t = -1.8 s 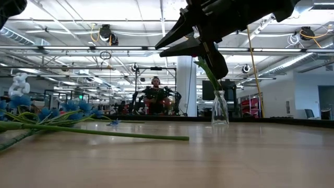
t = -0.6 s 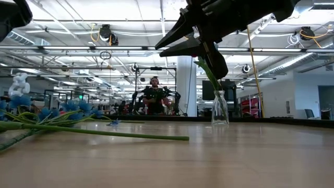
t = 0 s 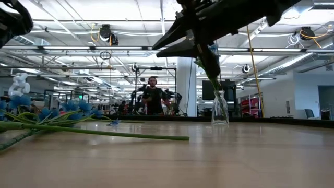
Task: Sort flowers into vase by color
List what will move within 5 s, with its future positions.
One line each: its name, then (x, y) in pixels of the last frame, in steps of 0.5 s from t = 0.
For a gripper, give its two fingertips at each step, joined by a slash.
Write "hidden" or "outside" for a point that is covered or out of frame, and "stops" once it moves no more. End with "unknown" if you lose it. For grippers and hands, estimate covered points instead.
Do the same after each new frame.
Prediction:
blue flower bunch: (50, 120) (50, 120) (50, 120) (50, 120) (59, 121) (86, 120) (112, 120) (111, 120) (114, 112) (144, 74) (197, 50)
robot's left gripper: outside (41, 36)/(32, 31) (42, 37)/(36, 30) (42, 36)/(35, 29) (42, 34)/(35, 26) (41, 34)/(34, 26) (41, 35)/(34, 28) (40, 36)/(33, 28) (39, 37)/(31, 29) (37, 38)/(29, 30) (22, 31)/(15, 25)
robot's right gripper: (153, 50)/(156, 55) (108, 48)/(112, 51) (77, 75)/(89, 83) (50, 89)/(75, 98) (39, 119)/(65, 119) (101, 132)/(112, 127) (126, 91)/(133, 92) (123, 113)/(139, 113) (133, 144)/(134, 144) (168, 82)/(168, 82) (229, 52)/(230, 52)

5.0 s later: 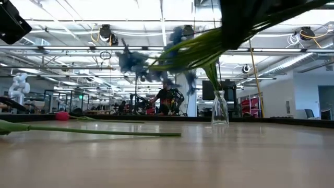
blue flower bunch: (197, 50) (219, 28) (232, 28) (231, 27) (230, 27) (227, 29) (219, 38) (216, 49) (212, 61) stops
robot's left gripper: (22, 31)/(15, 25) (46, 59)/(45, 58) (84, 51)/(84, 51) (110, 46)/(110, 45) (113, 46)/(113, 46) (113, 46)/(113, 46) (113, 46)/(113, 46) stops
robot's right gripper: (229, 52)/(230, 52) (247, 34)/(247, 34) (234, 39)/(234, 39) (233, 29)/(233, 29) (225, 37)/(225, 37) (223, 39)/(223, 39) (217, 45)/(217, 45) (212, 58)/(212, 58) (210, 69)/(210, 69) (210, 69)/(210, 70) (210, 70)/(211, 73)

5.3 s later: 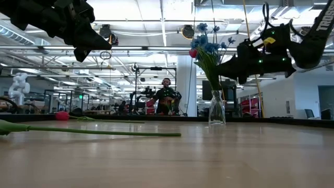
white tulip with long green stem: (60, 130) (60, 130) (60, 130) (60, 130) (60, 130) (60, 130) (60, 130) (60, 130) (62, 130) (77, 126) (143, 102)
robot's left gripper: (111, 47)/(111, 47) (111, 47)/(111, 47) (110, 49)/(110, 49) (111, 50)/(111, 50) (111, 51)/(111, 48) (105, 53)/(104, 50) (79, 40)/(76, 37) (64, 42)/(60, 38) (64, 43)/(60, 39) (64, 43)/(60, 40) (70, 33)/(66, 30)
robot's right gripper: (213, 69)/(214, 72) (226, 70)/(228, 74) (233, 68)/(233, 68) (234, 67)/(234, 67) (222, 61)/(222, 61) (183, 55)/(183, 55) (116, 63)/(116, 63) (79, 110)/(86, 111) (72, 126)/(83, 126) (109, 148)/(109, 148) (177, 103)/(177, 103)

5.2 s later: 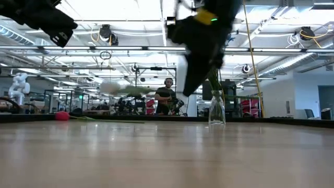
white tulip with long green stem: (170, 92) (161, 26) (160, 5) (155, 10) (152, 8) (147, 4) (131, 2) (132, 3) (133, 2) (133, 3) (131, 5)
robot's left gripper: (76, 27)/(73, 24) (97, 16)/(95, 13) (116, 3)/outside (118, 5)/outside (119, 8)/outside (120, 3)/outside (119, 1)/outside (119, 0)/outside outside outside outside
robot's right gripper: (187, 96)/(187, 96) (160, 12)/(160, 12) outside (148, 1)/(148, 1) (145, 0)/(145, 0) outside outside outside outside outside outside

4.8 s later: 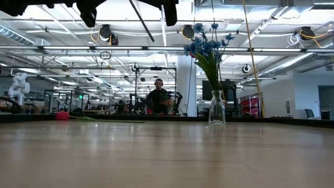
white tulip with long green stem: (132, 4) (130, 5) hidden hidden hidden hidden (37, 4) hidden hidden hidden hidden
robot's right gripper: outside outside outside outside (129, 13)/(134, 22) (134, 21)/(140, 32) (150, 17)/(150, 18) (153, 33)/(153, 33) (152, 38)/(152, 38) (150, 36)/(150, 36) (149, 36)/(150, 36)

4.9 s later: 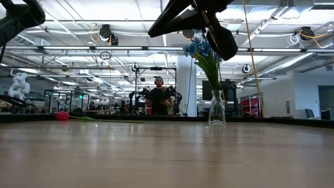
robot's right gripper: (150, 35)/(150, 35) (149, 37)/(149, 37) (149, 37)/(149, 37) (147, 34)/(147, 34) (151, 16)/(151, 16) (165, 30)/(165, 30) outside outside outside outside outside

